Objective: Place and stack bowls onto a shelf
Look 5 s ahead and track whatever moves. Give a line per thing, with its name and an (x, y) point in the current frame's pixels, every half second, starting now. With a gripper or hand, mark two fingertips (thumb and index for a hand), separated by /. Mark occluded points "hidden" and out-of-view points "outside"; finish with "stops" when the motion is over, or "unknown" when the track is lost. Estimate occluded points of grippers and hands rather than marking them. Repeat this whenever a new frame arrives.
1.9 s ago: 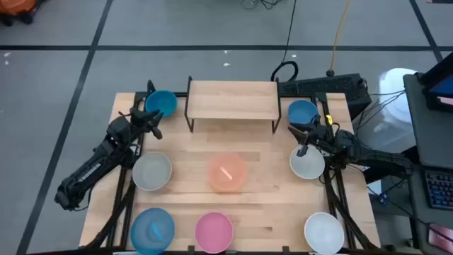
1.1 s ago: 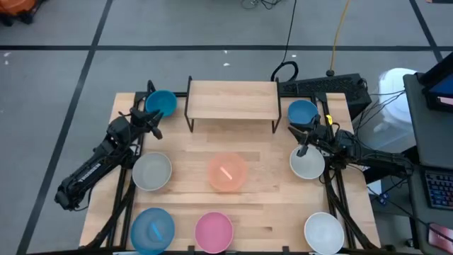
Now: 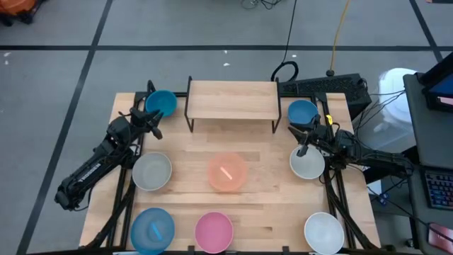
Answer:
robot's right gripper: (287, 128)/(289, 125) (295, 117)/(297, 114) (303, 111)/(306, 107) (308, 112)/(311, 109) (307, 117)/(310, 115) (305, 108)/(308, 106) (306, 120)/(308, 117) (314, 139)/(314, 136) (309, 149)/(309, 146) (308, 149)/(308, 146) (306, 145)/(307, 142)

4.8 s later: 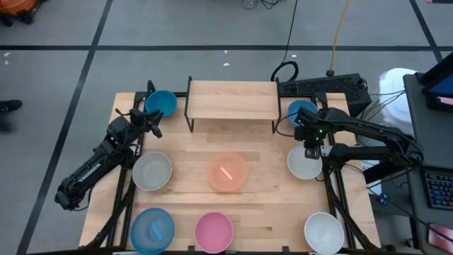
white bowl: (305, 162) (306, 160) (299, 146) (290, 129) (281, 112) (269, 103) (262, 100) stops
human hand: outside outside outside outside outside outside outside (296, 251)/(301, 242) (303, 251)/(310, 244) (311, 254)/(320, 248) outside
robot's right gripper: (305, 147)/(306, 144) (307, 149)/(307, 146) (306, 144)/(306, 144) (304, 123)/(304, 123) (288, 92)/(288, 92) (265, 82)/(265, 82) (263, 86)/(263, 86) (262, 87)/(262, 84) (263, 82)/(263, 78) (287, 69)/(288, 64) (311, 92)/(312, 87)

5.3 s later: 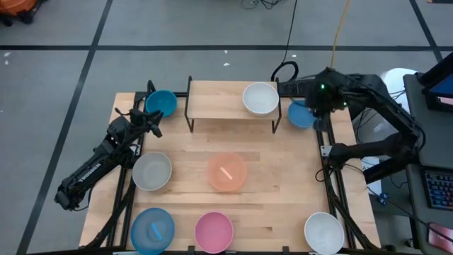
small blue bowl: (303, 114) (303, 114) (303, 114) (303, 114) (303, 114) (301, 113) (302, 109) (317, 87) (318, 59) (279, 70) (262, 90)
robot's right gripper: (310, 114)/(311, 109) (315, 137)/(315, 133) (301, 131)/(302, 127) (296, 128)/(297, 124) (294, 124)/(296, 121) (292, 125)/(294, 122) (296, 123)/(296, 123) (311, 102)/(311, 102) (309, 74)/(309, 74) (278, 92)/(278, 92) (267, 106)/(267, 106)

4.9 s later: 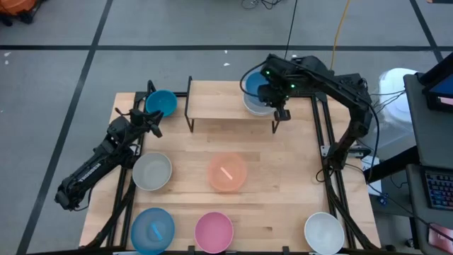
robot's left gripper: (162, 111)/(164, 113) (162, 111)/(165, 114) (162, 111)/(165, 114) (162, 111)/(165, 114) (161, 108)/(163, 109) (159, 104)/(161, 106) (156, 114)/(156, 115) (161, 126)/(161, 127) (168, 129)/(168, 132) (166, 124)/(167, 128) (173, 126)/(174, 128)
robot's right gripper: (267, 105)/(267, 105) (268, 110)/(268, 110) (265, 112)/(265, 109) (276, 108)/(275, 102) (293, 126)/(293, 121) (297, 125)/(297, 120) (297, 125)/(297, 119) (297, 125)/(297, 119) (297, 124)/(297, 119) (297, 124)/(297, 119) (294, 122)/(294, 117)

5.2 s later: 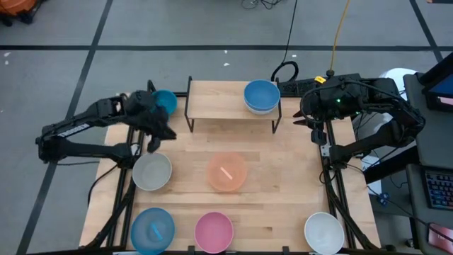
translucent orange bowl: (227, 172) (227, 172) (227, 172) (227, 172) (227, 172) (227, 172) (227, 173) (226, 168) (223, 159) (217, 120) (210, 88)
robot's left gripper: (177, 136)/(176, 140) (190, 151)/(189, 154) (205, 173)/(203, 176) (209, 180)/(207, 182) (211, 179)/(208, 181) (211, 181)/(209, 183) (214, 183)/(212, 186) (216, 183)/(214, 185) (221, 178)/(221, 178) (220, 135)/(220, 135) (215, 109)/(215, 109)
robot's right gripper: (294, 122)/(294, 117) (294, 122)/(294, 117) (295, 123)/(294, 117) (299, 122)/(299, 116) (302, 121)/(302, 115) stops

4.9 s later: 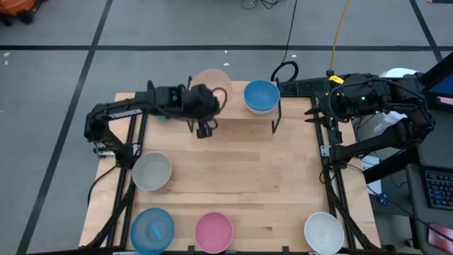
robot's left gripper: (216, 113)/(216, 113) (212, 107)/(212, 107) (216, 112)/(216, 113) (215, 109)/(216, 113) (213, 104)/(214, 109) (186, 114)/(188, 120) (179, 137)/(182, 141) (163, 176)/(168, 180) (166, 204)/(172, 205) (164, 213)/(170, 212) (166, 219)/(170, 223)
robot's right gripper: (305, 120)/(305, 115) (305, 120)/(305, 115) (305, 120)/(305, 115) (304, 120)/(304, 114) (303, 119)/(303, 113) (303, 119)/(303, 113) (303, 119)/(303, 113) (304, 119)/(304, 113) (303, 118)/(303, 112) (299, 114)/(299, 108) (297, 109)/(297, 103)

